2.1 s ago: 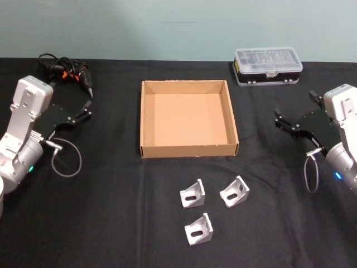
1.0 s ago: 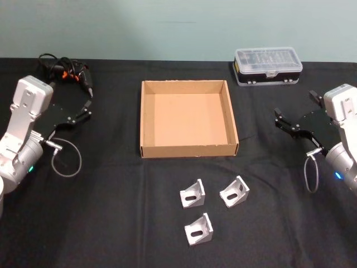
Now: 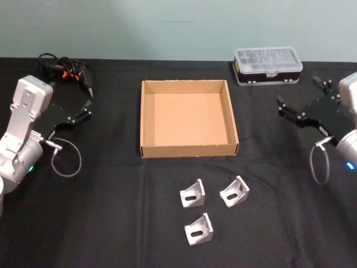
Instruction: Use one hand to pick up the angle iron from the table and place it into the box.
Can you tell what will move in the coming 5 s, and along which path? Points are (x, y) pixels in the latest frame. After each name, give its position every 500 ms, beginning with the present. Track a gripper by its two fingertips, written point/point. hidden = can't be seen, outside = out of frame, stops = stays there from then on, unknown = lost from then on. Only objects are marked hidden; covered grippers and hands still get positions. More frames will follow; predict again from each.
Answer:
robot's right gripper: (280, 100)/(314, 81) (279, 94)/(307, 65) (268, 126)/(282, 89) (257, 161)/(259, 123) (253, 182)/(250, 145) (251, 197)/(244, 160) (247, 202)/(239, 166) (243, 210)/(235, 174) (244, 212)/(236, 176) (242, 208)/(235, 173) (240, 206)/(235, 177)

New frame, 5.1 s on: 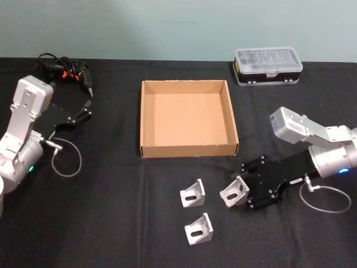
silver angle bracket: (235, 192) (233, 190) (228, 164) (220, 115) (212, 89) (205, 89) (204, 100) (204, 105) stops
robot's right gripper: (240, 205)/(234, 179) (237, 200)/(234, 183) (232, 178)/(229, 161) (220, 115)/(223, 99) (211, 93)/(218, 79) (203, 92)/(210, 80) (200, 101)/(207, 89) (197, 106)/(209, 84) (200, 90)/(217, 63) (217, 100)/(232, 68) (217, 145)/(223, 108)

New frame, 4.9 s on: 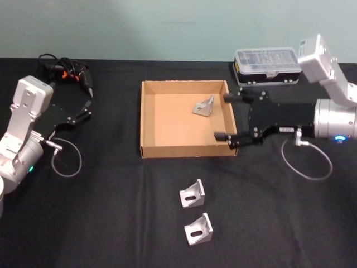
silver angle bracket: (193, 195) (193, 195) (193, 195) (193, 195) (193, 195) (193, 195) (193, 195) (193, 195) (193, 177) (193, 155) (194, 131)
robot's right gripper: (217, 135)/(226, 99) (218, 173)/(220, 136) (217, 189)/(217, 153) (213, 200)/(211, 164) (208, 203)/(205, 167) (201, 205)/(198, 169) (199, 208)/(197, 172) (198, 206)/(196, 176) (197, 200)/(196, 184) (197, 187)/(196, 170) (198, 135)/(201, 118)

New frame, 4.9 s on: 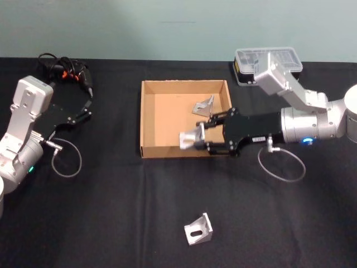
silver angle bracket: (192, 138) (201, 113) (205, 122) (208, 133) stops
robot's right gripper: (197, 146)/(199, 129) (204, 118)/(210, 103) (208, 128)/(214, 114) (209, 131)/(216, 112) (208, 130)/(220, 100) (209, 110)/(226, 81) (209, 126)/(219, 90) (209, 177)/(210, 137) (211, 216)/(206, 174) (215, 236)/(207, 195) (213, 242)/(205, 201)

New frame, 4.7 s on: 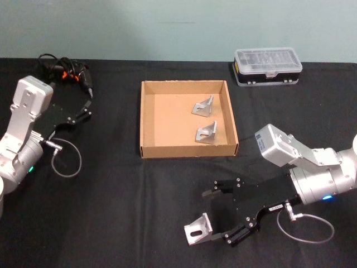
silver angle bracket: (199, 231) (199, 231) (199, 231) (199, 230) (198, 228) (196, 206) (190, 151) (182, 114) (176, 111) (175, 120) (175, 123)
robot's right gripper: (214, 239)/(206, 198) (212, 244)/(204, 203) (209, 247)/(201, 207) (206, 241)/(200, 209) (205, 232)/(202, 214) (204, 221)/(202, 202) (197, 148)/(200, 132) (184, 109)/(192, 96) (177, 112)/(185, 99) (173, 119)/(184, 102) (173, 120)/(190, 93)

